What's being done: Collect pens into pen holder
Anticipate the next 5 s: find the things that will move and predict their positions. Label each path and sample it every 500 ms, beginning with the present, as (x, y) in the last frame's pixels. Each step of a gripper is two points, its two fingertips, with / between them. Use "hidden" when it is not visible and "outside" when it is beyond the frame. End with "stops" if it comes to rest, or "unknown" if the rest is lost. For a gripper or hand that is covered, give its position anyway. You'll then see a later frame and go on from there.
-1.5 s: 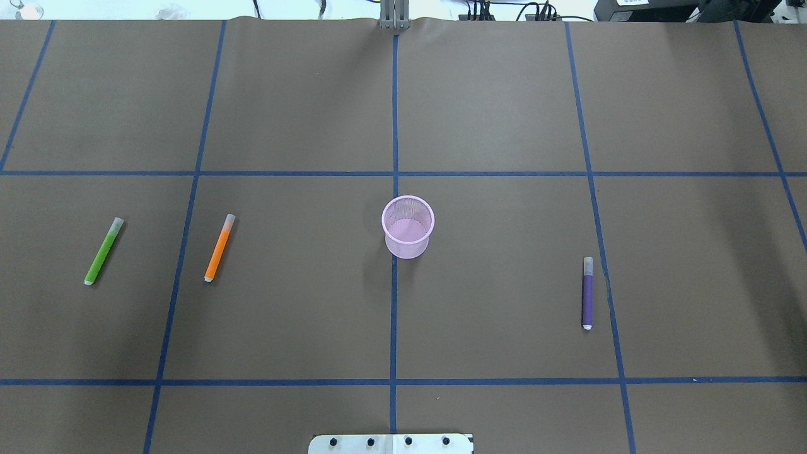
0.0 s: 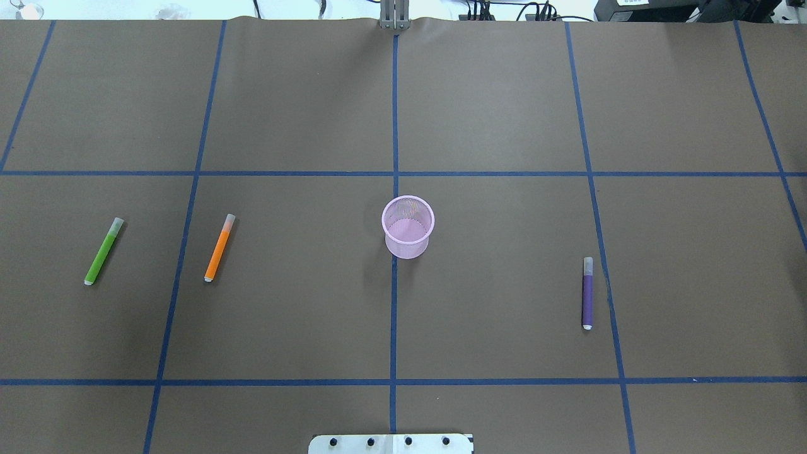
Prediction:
yellow pen: hidden hidden hidden hidden hidden hidden hidden hidden (644, 101) (601, 112) (525, 130)
robot's right gripper: outside outside outside outside outside outside outside (784, 138)/(791, 136) (683, 105)/(689, 103) (584, 108)/(591, 107) (487, 136)/(495, 134)

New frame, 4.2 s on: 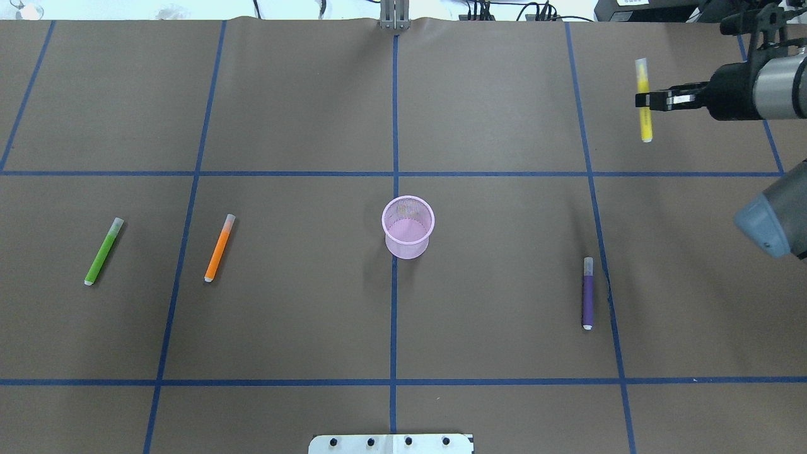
yellow pen: (644, 101) (569, 119) (493, 138) (434, 164) (418, 195) (405, 214) (400, 223) stops
robot's left gripper: outside outside outside outside outside outside outside (18, 143)/(52, 165) (80, 197)/(119, 212) (92, 226)/(127, 241) (108, 238)/(123, 244)
robot's right gripper: (638, 101)/(644, 99) (539, 118)/(547, 116) (457, 144)/(465, 142) (425, 174)/(435, 172) (411, 193)/(420, 191) (398, 199)/(418, 195) (384, 193)/(434, 184) (427, 154)/(475, 151) (511, 121)/(559, 124) (563, 110)/(612, 111) (590, 107)/(638, 106)

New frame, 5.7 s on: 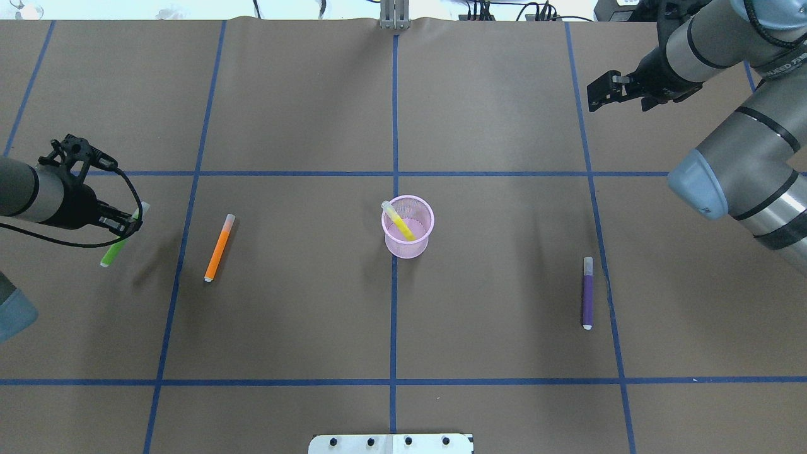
green pen: (125, 235) (230, 188) (339, 170) (406, 182) (423, 192) (419, 204) (407, 218) stops
robot's left gripper: (135, 223)/(141, 227) (231, 169)/(237, 174) (357, 153)/(362, 160) (421, 175)/(426, 182) (433, 184)/(438, 191) (435, 179)/(440, 186) (416, 163)/(442, 198) (377, 143)/(404, 177) (278, 113)/(307, 139) (229, 100)/(265, 124) (228, 100)/(265, 124)
robot's right gripper: (592, 107)/(640, 106) (594, 108)/(643, 107) (594, 109)/(642, 108) (593, 108)/(641, 107) (591, 107)/(639, 106) (590, 107)/(639, 105) (590, 106)/(638, 105) (597, 115)/(646, 116) (584, 160)/(633, 165) (566, 211)/(614, 218) (570, 252)/(612, 261)

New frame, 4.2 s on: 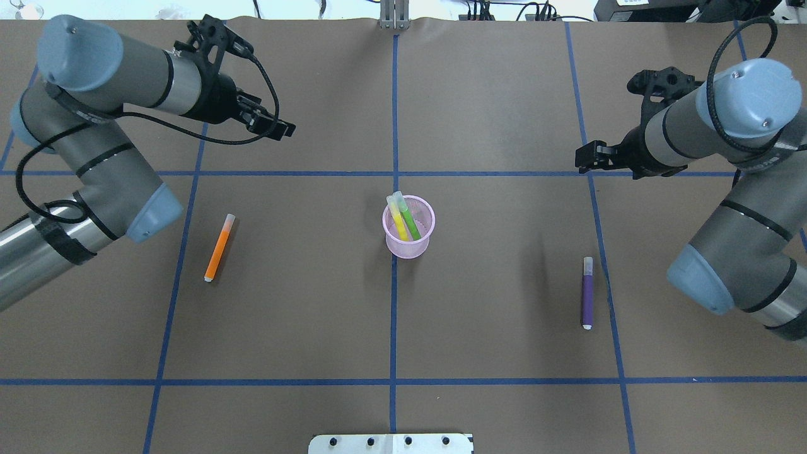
purple pen: (588, 293) (588, 293) (588, 293) (588, 293) (588, 293) (589, 293) (582, 284) (555, 248) (529, 213) (493, 188) (455, 165)
robot's left gripper: (245, 102)/(279, 126) (227, 100)/(264, 124) (229, 101)/(266, 125) (229, 101)/(266, 125) (230, 101)/(266, 125) (230, 101)/(266, 125) (229, 101)/(266, 125) (230, 101)/(266, 125) (238, 108)/(274, 132) (245, 115)/(280, 139) (245, 119)/(280, 144)
robot's right gripper: (578, 185)/(628, 190) (561, 229)/(607, 238) (575, 262)/(611, 270) (578, 278)/(601, 283) (581, 284)/(602, 289) (585, 286)/(599, 290) (586, 288)/(597, 290) (576, 279)/(585, 281) (529, 214)/(538, 216) (483, 159)/(493, 161) (445, 145)/(454, 147)

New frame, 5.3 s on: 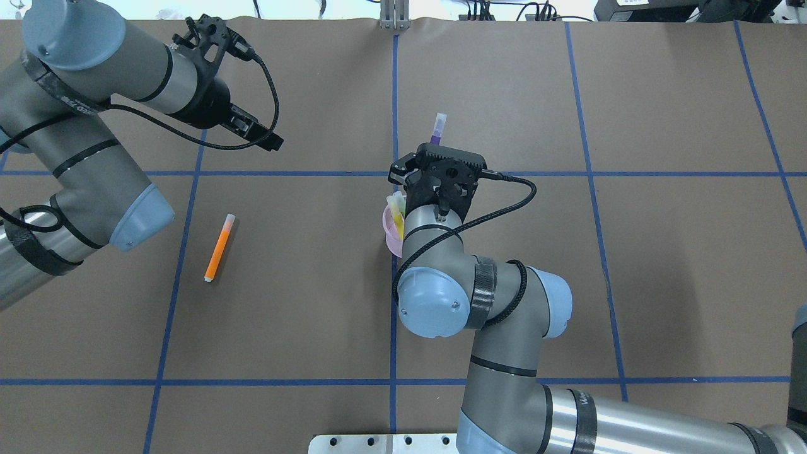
purple pen: (432, 151) hidden hidden hidden (412, 217) stops
orange pen: (219, 247) (219, 247) (219, 247) (219, 247) (219, 247) (219, 247) (219, 247) (221, 248) (227, 249) (241, 243) (321, 203)
robot's left gripper: (245, 120)/(280, 145) (245, 122)/(280, 147) (245, 123)/(280, 148) (249, 130)/(284, 155) (254, 177)/(293, 191) (224, 208)/(265, 216) (210, 223)/(248, 230) (222, 235)/(247, 240) (232, 237)/(240, 239) (254, 222)/(262, 224) (328, 185)/(335, 189)
robot's right gripper: (430, 148)/(439, 150) (418, 175)/(427, 177) (403, 181)/(426, 184) (393, 157)/(444, 169) (460, 115)/(510, 128) (554, 85)/(605, 92) (584, 82)/(636, 87) (599, 83)/(650, 87) stops

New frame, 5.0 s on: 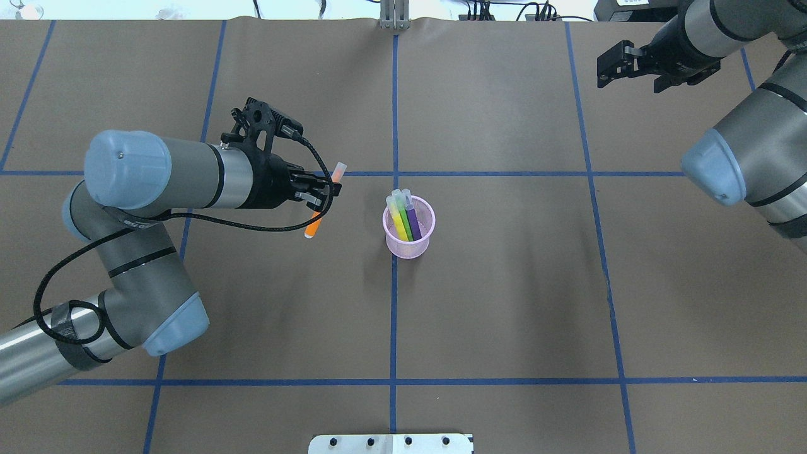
orange pen: (325, 201) (376, 194) (421, 190) (421, 207) (419, 216) (414, 217) stops
robot's left gripper: (332, 184)/(338, 188) (396, 157)/(401, 163) (428, 172)/(434, 179) (429, 175)/(435, 181) (420, 167)/(439, 189) (396, 165)/(425, 196) (329, 147)/(361, 172) (209, 107)/(243, 127) (61, 80)/(95, 104) outside outside
robot's right gripper: (601, 83)/(653, 88) (600, 83)/(652, 87) (601, 83)/(652, 87) (601, 82)/(653, 86) (602, 81)/(654, 85) (634, 69)/(686, 69) (734, 80)/(785, 74) outside outside outside outside

